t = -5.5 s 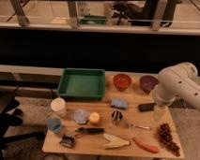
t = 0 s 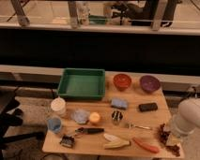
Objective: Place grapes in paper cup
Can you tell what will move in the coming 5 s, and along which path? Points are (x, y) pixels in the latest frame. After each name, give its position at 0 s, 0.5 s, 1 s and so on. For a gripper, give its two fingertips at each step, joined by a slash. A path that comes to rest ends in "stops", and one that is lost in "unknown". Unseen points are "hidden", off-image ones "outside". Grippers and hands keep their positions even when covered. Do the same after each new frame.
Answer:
robot's right gripper: (170, 145)/(165, 126) (171, 144)/(166, 128) (168, 136)/(167, 133) (170, 138)/(167, 127) (170, 134)/(167, 123) (169, 136)/(164, 121) (172, 143)/(163, 116) (171, 142)/(161, 115) (170, 140)/(161, 115) (171, 141)/(162, 117) (171, 143)/(161, 120)

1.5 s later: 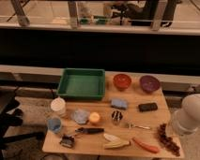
robot's right gripper: (170, 138)/(167, 127) (170, 134)/(167, 123) (169, 136)/(164, 121) (172, 143)/(163, 116) (171, 142)/(161, 115) (170, 140)/(161, 115) (171, 141)/(162, 117) (171, 143)/(161, 120) (172, 143)/(162, 121) (169, 135)/(165, 127) (169, 131)/(168, 130)

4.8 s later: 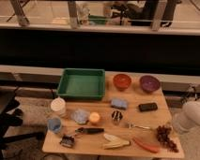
bunch of dark red grapes: (166, 138) (165, 139) (165, 139) (163, 139) (162, 138) (164, 132) (165, 127) (167, 123) (163, 121) (155, 120) (147, 118)
robot's right gripper: (168, 131)/(168, 130) (169, 131)/(168, 130) (168, 131)/(168, 130) (168, 129)/(167, 127) (168, 128)/(168, 126) (170, 125)/(170, 123) (174, 121)/(173, 119) (175, 118)/(174, 116) (179, 112)/(178, 110) (174, 110)/(173, 108) (159, 108)/(158, 106)

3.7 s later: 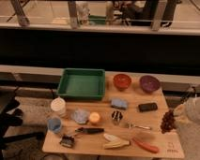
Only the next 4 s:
bunch of dark red grapes: (168, 122) (160, 120) (152, 119) (144, 117) (136, 116) (128, 114) (120, 113) (116, 111) (114, 110)
robot's right gripper: (177, 115)/(176, 113) (179, 111)/(179, 109) (167, 110)/(167, 108) (155, 108)/(154, 106) (143, 108)/(142, 107) (134, 106)/(133, 104) (127, 104)/(126, 102) (124, 102)/(123, 101) (108, 96)/(107, 94)

